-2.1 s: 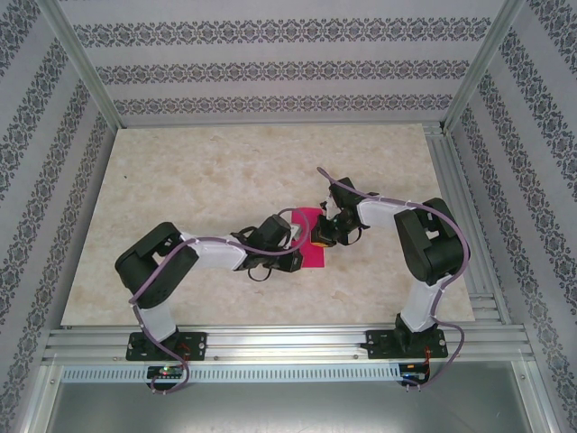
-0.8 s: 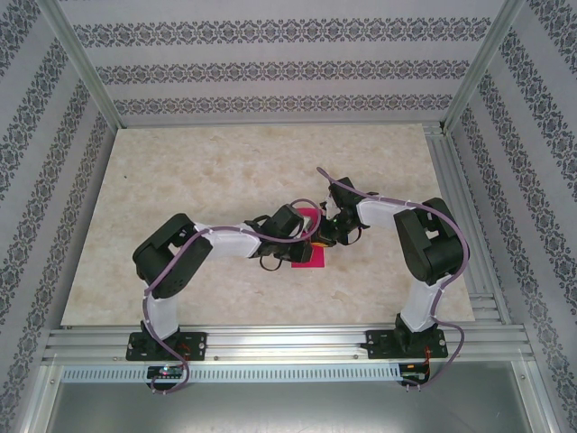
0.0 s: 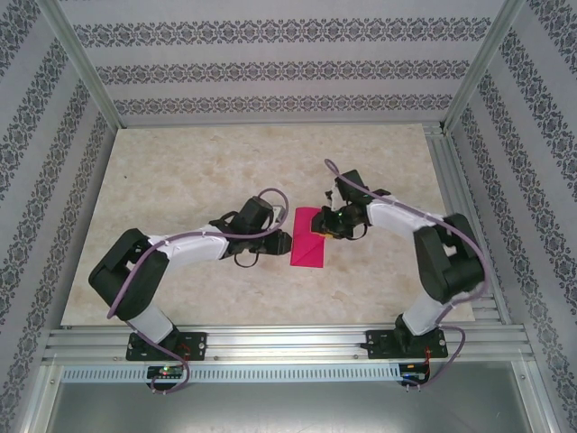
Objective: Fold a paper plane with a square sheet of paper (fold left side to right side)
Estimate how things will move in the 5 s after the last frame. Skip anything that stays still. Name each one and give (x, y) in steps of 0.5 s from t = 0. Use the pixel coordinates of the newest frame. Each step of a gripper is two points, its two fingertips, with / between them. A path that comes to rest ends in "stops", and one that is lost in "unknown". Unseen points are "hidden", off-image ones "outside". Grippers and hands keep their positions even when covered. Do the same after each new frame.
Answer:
pink paper sheet: (308, 236) (309, 236) (309, 236) (309, 236) (309, 236) (309, 235) (309, 217) (305, 192) (295, 196) (284, 209) (273, 222)
robot's left gripper: (283, 245)/(290, 246) (294, 231)/(305, 231) (294, 237)/(303, 238) (296, 235)/(298, 235) (294, 236)/(296, 237) (291, 237)/(295, 237) (262, 221)/(282, 219) (281, 213)/(292, 205) (294, 208)/(296, 206) (289, 214)/(289, 214) (262, 238)/(263, 238)
robot's right gripper: (312, 231)/(320, 234) (334, 235)/(346, 240) (337, 239)/(349, 244) (334, 238)/(346, 244) (316, 236)/(326, 244) (308, 234)/(311, 236) (315, 214)/(315, 214) (310, 189)/(310, 189) (305, 189)/(306, 189) (324, 190)/(330, 195) (390, 219)/(402, 228)

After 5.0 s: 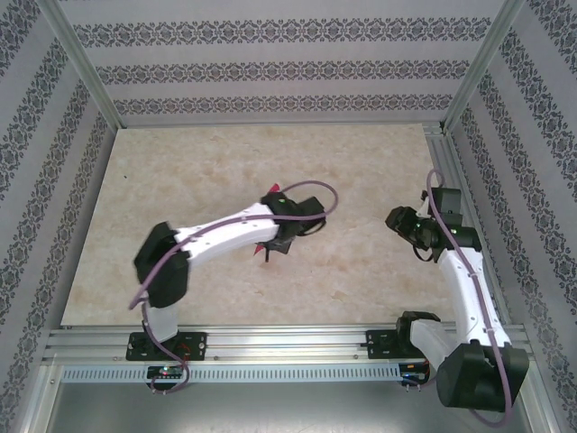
pink paper sheet: (273, 222) (282, 238) (285, 244) stops
robot's left gripper: (262, 237)/(263, 238) (280, 258)/(291, 266) (277, 235)/(298, 239) (260, 242)/(277, 237) (270, 244)/(283, 239) (275, 244)/(277, 243) (276, 246)/(276, 245) (279, 245)/(280, 244) (279, 245)/(280, 245) (272, 248)/(283, 241) (277, 219)/(284, 216)
robot's right gripper: (389, 219)/(401, 228) (396, 231)/(407, 241) (341, 230)/(351, 236) (299, 223)/(308, 229) (294, 225)/(302, 230) (294, 224)/(302, 228) (295, 241)/(308, 237) (279, 285)/(293, 267) (276, 273)/(282, 264) (282, 269)/(282, 269) (281, 270)/(281, 270)

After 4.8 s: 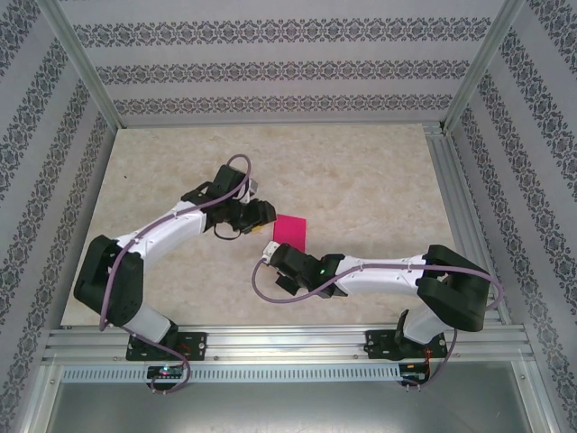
robot's left gripper: (264, 226)/(275, 220) (290, 227)/(295, 226) (288, 236)/(293, 235) (288, 236)/(293, 235) (289, 235)/(293, 235) (289, 236)/(293, 235) (289, 236)/(292, 235) (289, 236)/(292, 235) (289, 236)/(292, 235) (289, 236)/(292, 235) (281, 224)/(291, 223)
robot's right gripper: (282, 270)/(282, 270) (283, 269)/(283, 269) (290, 268)/(290, 268) (295, 261)/(295, 261) (299, 259)/(299, 259) stops

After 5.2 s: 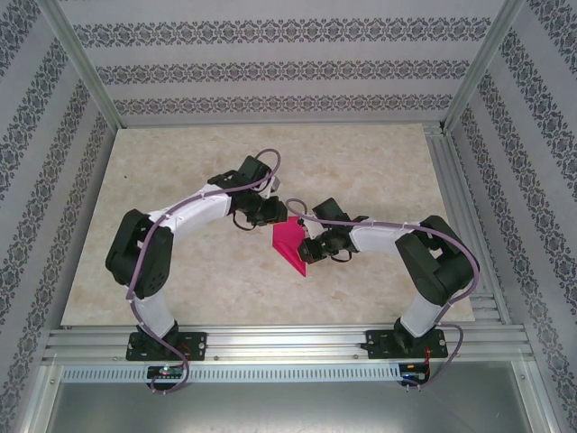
robot's left gripper: (279, 222)/(285, 220) (288, 245)/(293, 243) (287, 250)/(292, 248) (287, 250)/(291, 249) (287, 250)/(291, 249) (287, 250)/(291, 249) (288, 250)/(292, 248) (287, 246)/(293, 245) (294, 257)/(297, 256) stops
robot's right gripper: (300, 257)/(300, 257) (299, 257)/(299, 257) (298, 256)/(298, 256) (304, 252)/(308, 251) (294, 265)/(298, 265) (293, 270)/(296, 270) (297, 269)/(300, 270) stops

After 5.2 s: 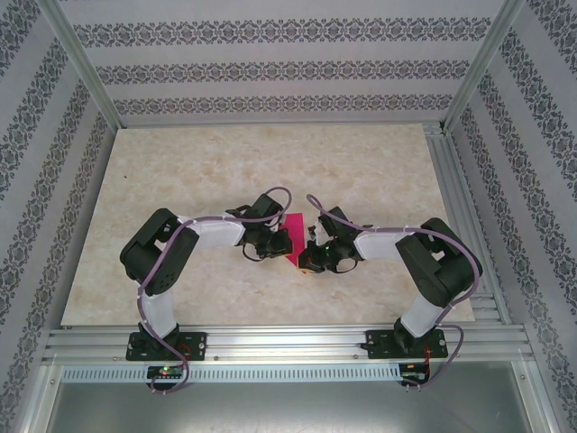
robot's left gripper: (287, 253)/(289, 252) (267, 238)/(270, 236) (263, 229)/(266, 227) (283, 246)/(286, 245) (283, 246)/(286, 245) (283, 246)/(286, 245) (285, 245)/(287, 245) (285, 245)/(287, 244) (285, 245)/(287, 244) (284, 244)/(289, 243) (266, 226)/(280, 222)
robot's right gripper: (299, 269)/(299, 269) (299, 268)/(299, 268) (299, 268)/(299, 268) (299, 268)/(299, 268) (298, 261)/(298, 261) (298, 260)/(298, 260) (306, 268)/(306, 268) (306, 263)/(306, 263) (306, 266)/(306, 266) (312, 260)/(313, 261) (299, 238)/(302, 239)

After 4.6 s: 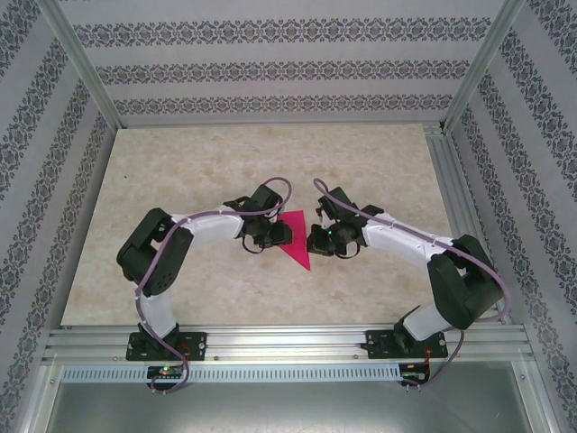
robot's left gripper: (282, 243)/(289, 242) (263, 233)/(277, 229) (270, 243)/(283, 237) (281, 240)/(288, 237) (283, 238)/(286, 237) (284, 238)/(286, 237) (285, 237)/(287, 236) (285, 237)/(287, 236) (281, 237)/(283, 236) (287, 232)/(290, 232) (289, 233)/(291, 232)
robot's right gripper: (308, 251)/(310, 251) (300, 239)/(303, 239) (302, 240)/(304, 240) (302, 240)/(304, 240) (304, 231)/(314, 231) (314, 238)/(343, 233) (314, 245)/(342, 238) (293, 259)/(313, 249) (293, 259)/(308, 251) (295, 259)/(307, 252) (298, 258)/(307, 253)

